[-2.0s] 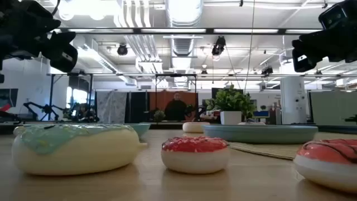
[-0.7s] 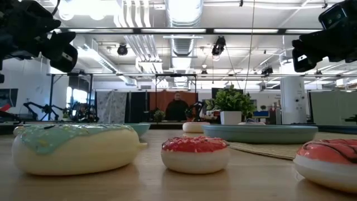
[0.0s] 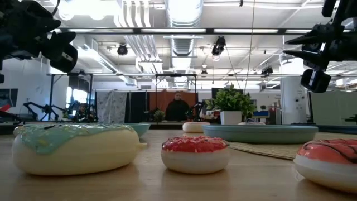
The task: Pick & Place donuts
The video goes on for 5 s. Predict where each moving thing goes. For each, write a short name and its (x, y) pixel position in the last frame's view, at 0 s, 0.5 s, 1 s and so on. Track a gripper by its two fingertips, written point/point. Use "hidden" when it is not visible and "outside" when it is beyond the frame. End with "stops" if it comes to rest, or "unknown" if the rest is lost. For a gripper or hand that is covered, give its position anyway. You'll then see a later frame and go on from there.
white donut with chocolate drizzle: (252, 127) (252, 127) (252, 127) (252, 127) (252, 127) (251, 118) (258, 97) (253, 120) (253, 125) stops
robot's right gripper: (284, 46)/(283, 51) (268, 75)/(271, 84) (265, 105)/(278, 113) (253, 120)/(264, 124) (252, 130)/(260, 132) (252, 115)/(252, 115) (264, 103)/(264, 103) (251, 110)/(255, 115) (211, 107)/(220, 109) (198, 124)/(209, 125) (204, 129)/(205, 129)

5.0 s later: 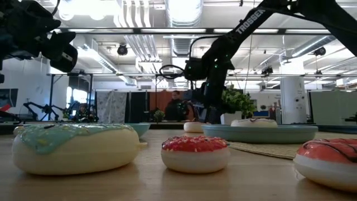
pink frosted donut: (197, 127) (233, 92) (276, 103) (281, 119) (280, 121) stops
robot's left gripper: (72, 42)/(61, 34) (72, 42)/(61, 34) (72, 42)/(61, 34) (72, 42)/(61, 34) (72, 42)/(61, 34) (72, 42)/(61, 35) outside (96, 8)/outside (77, 83)/(79, 75) (54, 100)/(68, 87) (43, 124)/(58, 113)
robot's right gripper: (203, 130)/(205, 131) (240, 94)/(240, 94) (276, 109)/(276, 109) (276, 113)/(272, 117) (258, 87)/(255, 94) (236, 84)/(237, 93) (228, 68)/(231, 80) (211, 59)/(218, 72) (225, 59)/(229, 69) (230, 58)/(233, 66) (238, 63)/(239, 70)

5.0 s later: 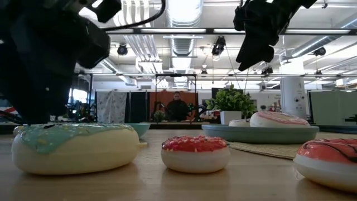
pink frosted donut: (279, 123) (279, 123) (279, 123) (279, 123) (279, 123) (280, 124) (280, 124) (280, 124) (279, 124) (281, 124) (288, 124)
blue frosted donut with sprinkles: (76, 149) (76, 149) (104, 134) (136, 119) (226, 88) (246, 104) (229, 114) (209, 118) (196, 121) (197, 121) (200, 121)
grey-blue plate: (261, 134) (261, 134) (261, 134) (261, 134) (261, 134) (261, 134) (261, 134) (261, 134) (261, 134) (262, 134) (269, 134)
robot's left gripper: (43, 124)/(58, 113) (37, 133)/(67, 114) (56, 160)/(84, 144) (134, 115)/(134, 115) (226, 81)/(226, 81) (226, 115)/(236, 107) (185, 91)/(194, 85) (121, 75)/(129, 72) (168, 105)/(177, 98) (181, 120)/(189, 116) (193, 126)/(201, 123)
robot's right gripper: (238, 63)/(239, 70) (238, 64)/(239, 70) (237, 65)/(239, 71) (245, 54)/(246, 61) (252, 36)/(253, 45) (255, 43)/(257, 50) (255, 50)/(257, 56) (251, 53)/(253, 59) (248, 64)/(251, 70) stops

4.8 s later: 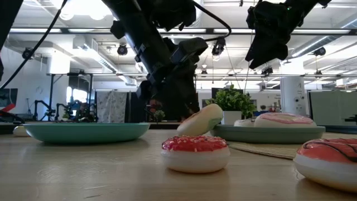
white donut with chocolate drizzle: (257, 127) (260, 127) (262, 127) (262, 127) (262, 127) (262, 127) (262, 127) (262, 127) hidden (271, 127) (271, 127)
pink frosted donut: (286, 124) (292, 124) (295, 124) (296, 124) (296, 124) (296, 124) (296, 124) (296, 124) (308, 123) (321, 124) (324, 125)
blue frosted donut with sprinkles: (200, 121) (201, 120) (206, 68) (212, 36) (213, 39) (211, 43) (217, 43) (238, 64) (257, 97) stops
grey-blue plate: (267, 134) (272, 134) (275, 134) (276, 134) (276, 134) (276, 134) (276, 134) (276, 134) (284, 135) (293, 136) (296, 136)
robot's left gripper: (189, 116)/(196, 112) (196, 130)/(202, 128) (205, 90)/(205, 90) (216, 46)/(216, 46) (218, 45)/(218, 45) (216, 50)/(216, 50) (218, 54)/(218, 54) (208, 78)/(215, 66) (189, 66)/(198, 56) (171, 65)/(180, 58) (170, 64)/(179, 60)
robot's right gripper: (247, 62)/(250, 68) (246, 61)/(249, 68) (241, 40)/(238, 50) (240, 21)/(231, 31) (237, 33)/(221, 38) (231, 33)/(216, 37) (225, 37)/(215, 42) (234, 51)/(233, 52) (253, 95)/(254, 97) (253, 96)/(256, 98) (261, 93)/(263, 96)

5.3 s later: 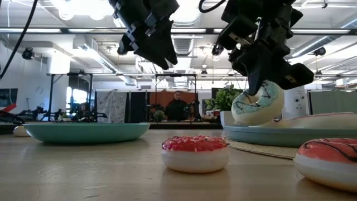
blue frosted donut with sprinkles: (258, 103) (261, 111) (265, 112) (268, 114) stops
small yellow donut: (25, 131) (25, 131) (25, 131) (25, 131) (25, 131) (25, 131) (27, 131) (47, 125) (89, 104) (82, 119) (93, 109)
robot's left gripper: (167, 67)/(175, 63) (162, 70)/(169, 67) (161, 71)/(168, 68) (132, 82)/(138, 83) (71, 102)/(79, 104) (26, 116)/(35, 118) (20, 128)/(28, 129) (47, 129)/(47, 128) (94, 100)/(94, 100) (81, 123)/(83, 122) (83, 117)/(89, 115)
robot's right gripper: (254, 97)/(259, 100) (255, 101)/(266, 108) (278, 103)/(289, 109) (271, 78)/(279, 87) (275, 70)/(282, 77) (264, 74)/(270, 81) (259, 73)/(265, 80) stops

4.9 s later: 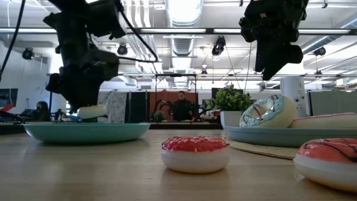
small yellow donut: (92, 112) (95, 98) (95, 93) (93, 91) hidden hidden hidden hidden (111, 90) (128, 64) (146, 37)
robot's left gripper: (87, 117)/(93, 115) (91, 105)/(97, 102) (90, 99)/(97, 95) (89, 97)/(95, 93) (88, 94)/(93, 89) (66, 93)/(68, 86) (65, 126)/(68, 124) (74, 135)/(76, 134) (112, 85)/(112, 85) (137, 48)/(137, 48) (143, 42)/(143, 42)
robot's right gripper: (258, 73)/(264, 80) (209, 51)/(215, 64) (130, 59)/(132, 68) (92, 66)/(94, 76) (104, 91)/(108, 99) (126, 79)/(130, 86) (172, 80)/(174, 85) (201, 82)/(203, 86) (183, 50)/(181, 54) (162, 40)/(158, 38) (164, 37)/(155, 32)

